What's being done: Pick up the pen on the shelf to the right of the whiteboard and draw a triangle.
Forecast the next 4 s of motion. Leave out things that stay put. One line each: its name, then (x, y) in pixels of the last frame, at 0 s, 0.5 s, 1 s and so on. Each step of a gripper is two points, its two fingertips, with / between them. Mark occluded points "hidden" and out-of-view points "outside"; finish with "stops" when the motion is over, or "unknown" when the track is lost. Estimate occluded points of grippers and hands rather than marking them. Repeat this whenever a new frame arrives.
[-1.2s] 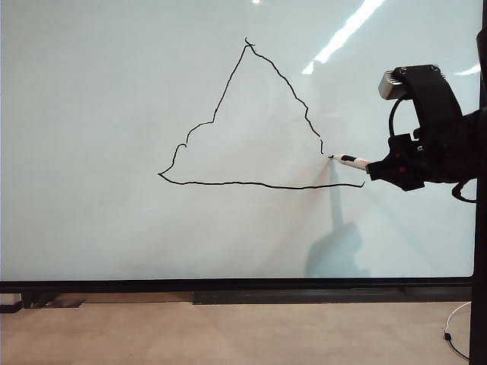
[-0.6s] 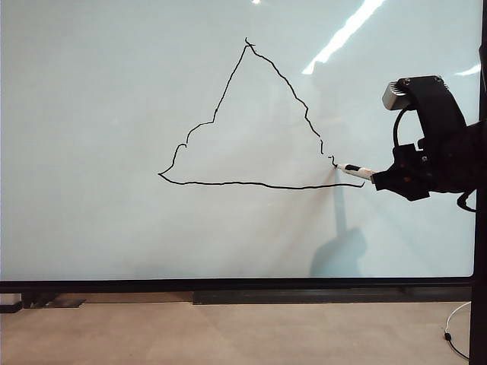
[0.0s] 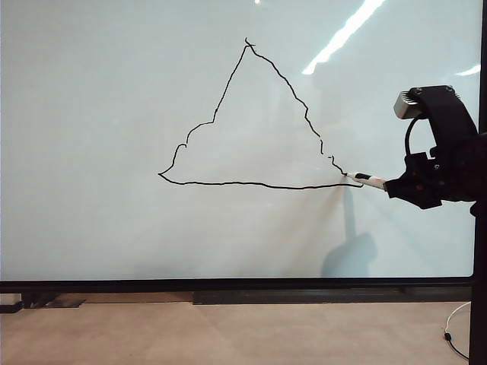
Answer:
white marker pen: (380, 183) (393, 195) (407, 189) (446, 167) (484, 150) hidden hidden hidden hidden
robot's right gripper: (392, 192)/(397, 191) (402, 206)/(407, 205) (409, 198)/(414, 197) (469, 165)/(476, 164) outside outside outside stops

